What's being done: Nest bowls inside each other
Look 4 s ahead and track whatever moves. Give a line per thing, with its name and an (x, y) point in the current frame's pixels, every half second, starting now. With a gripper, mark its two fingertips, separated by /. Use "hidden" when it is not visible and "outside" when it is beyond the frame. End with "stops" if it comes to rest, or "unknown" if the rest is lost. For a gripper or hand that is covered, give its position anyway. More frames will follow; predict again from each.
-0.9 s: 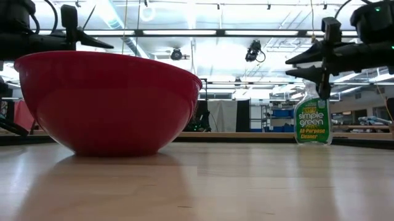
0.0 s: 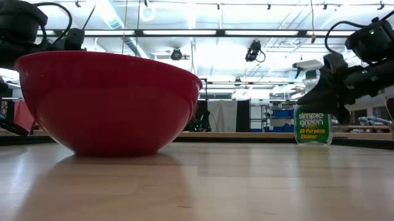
robot's right gripper: (297, 104)/(299, 111) (297, 105)/(299, 110) (299, 79)/(298, 86) (301, 67)/(299, 75) stops

